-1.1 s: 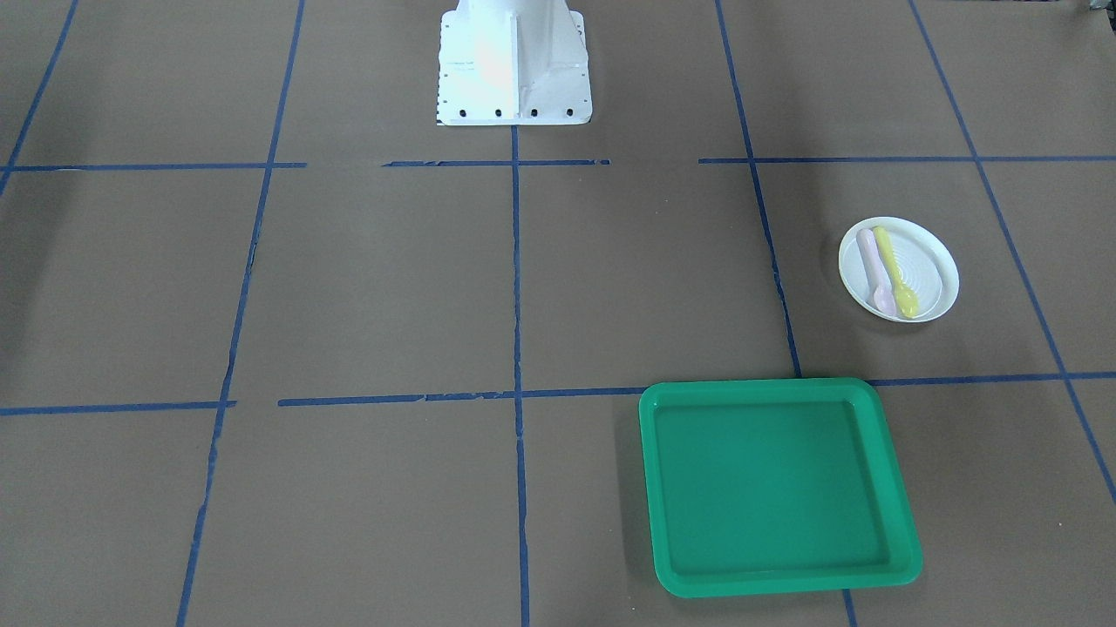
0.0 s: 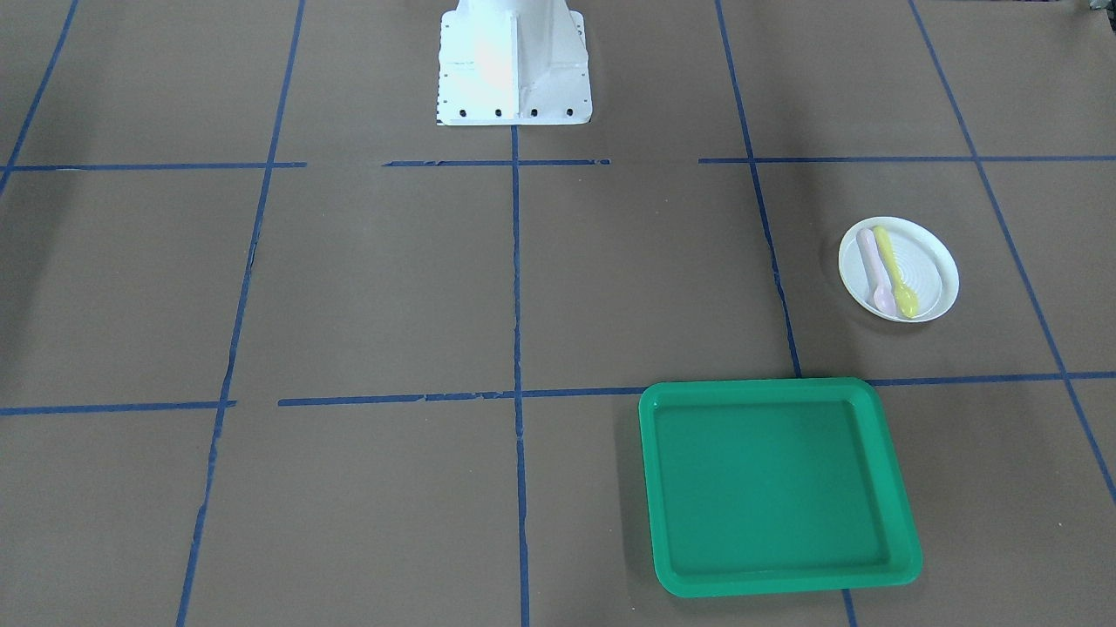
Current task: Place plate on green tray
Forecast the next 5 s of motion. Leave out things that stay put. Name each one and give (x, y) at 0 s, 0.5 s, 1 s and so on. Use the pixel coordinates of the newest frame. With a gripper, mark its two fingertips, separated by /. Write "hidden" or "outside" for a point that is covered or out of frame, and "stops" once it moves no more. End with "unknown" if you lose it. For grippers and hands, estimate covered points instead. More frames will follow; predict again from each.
white plate: (898, 270) (898, 270) (898, 270) (898, 270) (898, 269) (895, 281) (881, 344) (866, 407) (838, 452) (803, 488) (796, 489)
yellow plastic spoon: (896, 275) (896, 275) (896, 275) (896, 275) (896, 274) (893, 286) (877, 350) (861, 414) (834, 459) (799, 494) (795, 495)
pink plastic spoon: (875, 273) (875, 273) (875, 273) (876, 273) (876, 272) (874, 286) (860, 354) (845, 423) (818, 469) (784, 504) (778, 505)
robot's left gripper: outside (1044, 258)/(994, 261) (999, 258)/(950, 261) (981, 256)/(935, 260) (962, 259)/(936, 261) (945, 260)/(943, 260) (933, 281)/(931, 281) (920, 361)/(918, 362) (885, 431)/(884, 432) (845, 441)/(843, 442) (860, 427)/(843, 442)

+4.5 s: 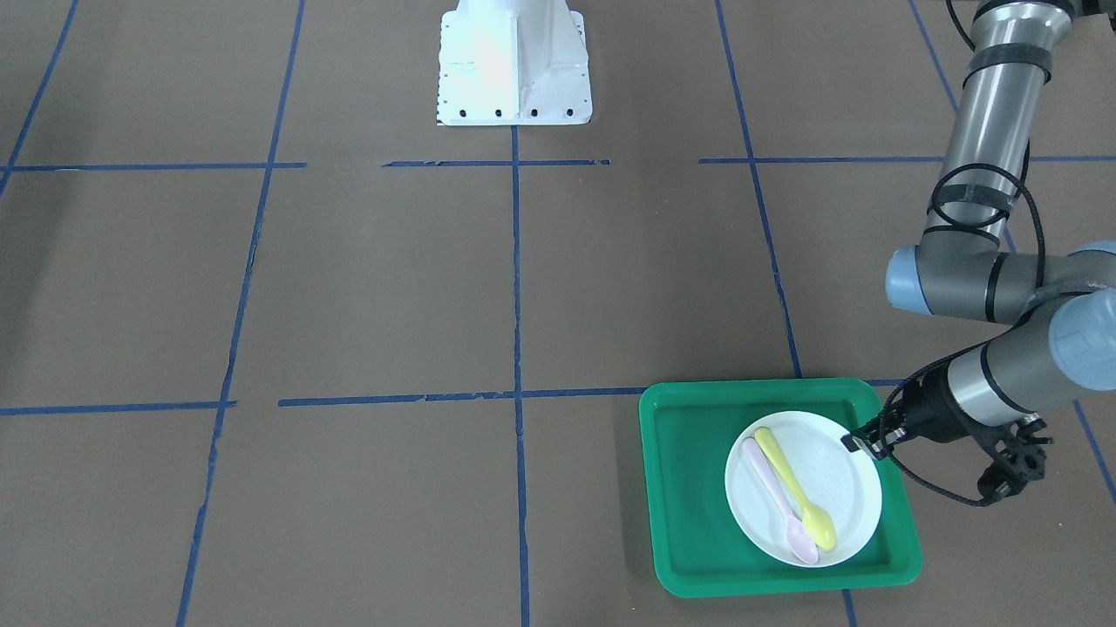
robot's left gripper: (844, 441)/(843, 442) (861, 426)/(844, 442) (951, 366)/(921, 383) (1034, 313)/(995, 314) (1090, 256)/(1046, 250) outside outside outside outside outside outside

